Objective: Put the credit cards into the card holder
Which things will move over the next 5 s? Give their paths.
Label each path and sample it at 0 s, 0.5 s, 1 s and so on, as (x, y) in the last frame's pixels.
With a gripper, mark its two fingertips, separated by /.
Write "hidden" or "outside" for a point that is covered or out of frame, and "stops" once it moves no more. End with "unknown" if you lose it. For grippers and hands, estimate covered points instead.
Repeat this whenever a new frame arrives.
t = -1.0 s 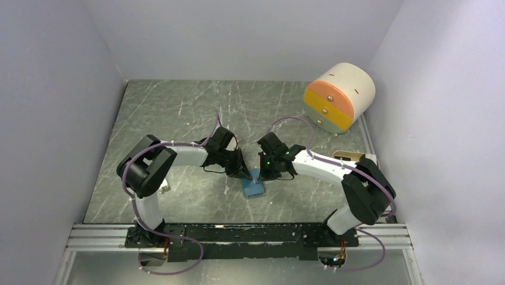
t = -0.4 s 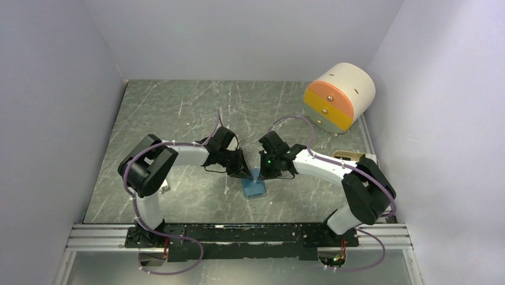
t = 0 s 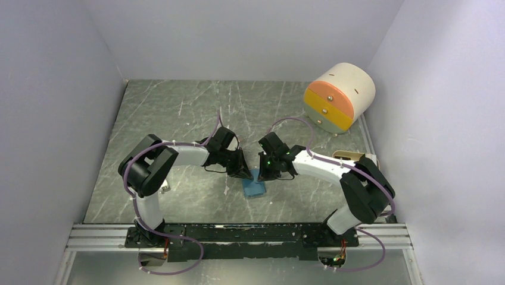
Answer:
robot's left gripper: (253, 178)/(253, 178) (253, 178)/(253, 178) (253, 178)/(253, 178) (253, 178)/(253, 178) (256, 167)/(256, 167) (250, 177)/(250, 177) stops

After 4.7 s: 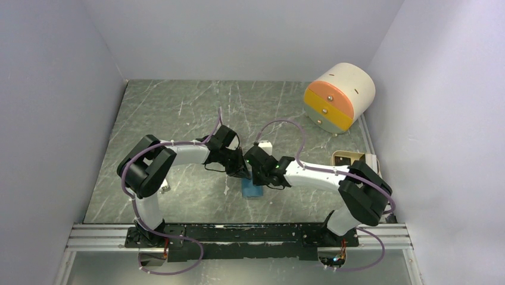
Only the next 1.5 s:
robot's left gripper: (251, 178)/(251, 178) (251, 178)/(251, 178) (251, 178)/(251, 178) (242, 141)/(249, 138)
robot's right gripper: (254, 181)/(255, 181) (255, 182)/(256, 182) (254, 183)/(255, 183) (250, 154)/(264, 154)

